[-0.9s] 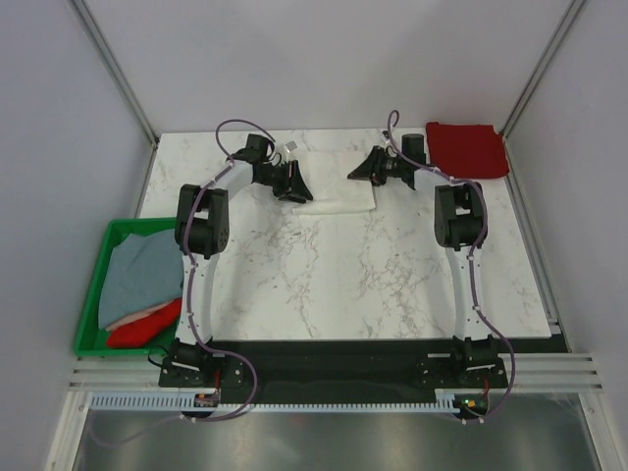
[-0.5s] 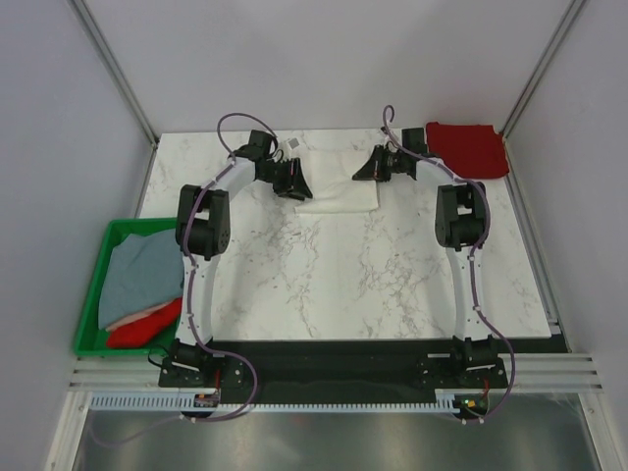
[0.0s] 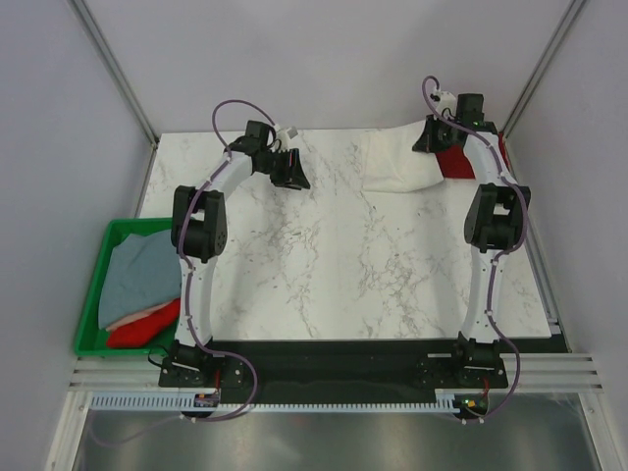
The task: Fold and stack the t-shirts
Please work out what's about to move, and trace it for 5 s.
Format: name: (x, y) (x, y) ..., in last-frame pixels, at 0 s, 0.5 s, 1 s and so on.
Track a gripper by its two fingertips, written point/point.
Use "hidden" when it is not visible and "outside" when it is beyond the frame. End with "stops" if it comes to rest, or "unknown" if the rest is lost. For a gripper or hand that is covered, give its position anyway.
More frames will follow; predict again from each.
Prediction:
white folded t-shirt: (400, 160) (425, 147) (447, 141) (459, 139) (465, 141) (470, 145) stops
robot's left gripper: (302, 188)/(310, 187) (311, 188)/(319, 189) (322, 196)/(331, 198) (329, 201)/(338, 204) (329, 201)/(338, 204) (331, 202)/(340, 206) (331, 201)/(341, 206) (330, 200)/(340, 204) stops
robot's right gripper: (414, 149)/(414, 149) (439, 135)/(439, 135) (462, 126)/(462, 126) (477, 109)/(477, 109) (477, 122)/(477, 122) (491, 126)/(491, 126) (494, 139)/(512, 138) (456, 112)/(472, 109) (443, 129)/(457, 129) (439, 126)/(452, 126) (445, 126)/(455, 126)

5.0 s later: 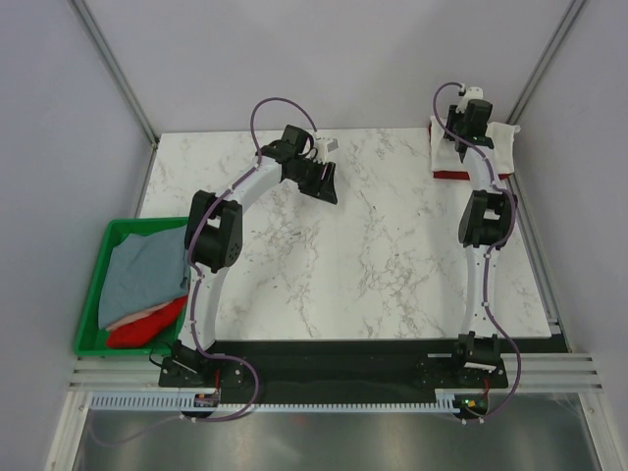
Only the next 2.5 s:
robot's left gripper: (327, 199)/(337, 203) (327, 199)/(337, 203) (328, 198)/(338, 201) (328, 198)/(338, 202) (328, 198)/(338, 201) (311, 162)/(334, 172)
robot's right gripper: (446, 128)/(453, 128) (448, 127)/(448, 127) (449, 114)/(449, 114) (440, 114)/(440, 114) (433, 114)/(440, 114) (423, 103)/(451, 98)

